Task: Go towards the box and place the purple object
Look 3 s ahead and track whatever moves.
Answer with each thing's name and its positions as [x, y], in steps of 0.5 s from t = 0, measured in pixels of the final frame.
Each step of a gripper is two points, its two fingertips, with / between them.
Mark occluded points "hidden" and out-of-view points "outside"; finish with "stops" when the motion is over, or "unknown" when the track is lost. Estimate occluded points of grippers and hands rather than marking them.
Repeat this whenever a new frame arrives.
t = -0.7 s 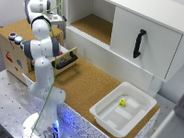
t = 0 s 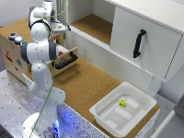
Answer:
gripper: [51, 39]/[47, 39] [56, 42]/[53, 43] [58, 44]/[55, 44] [60, 42]/[54, 43] [59, 37]/[50, 39] [59, 36]/[48, 38] [66, 44]/[55, 43]

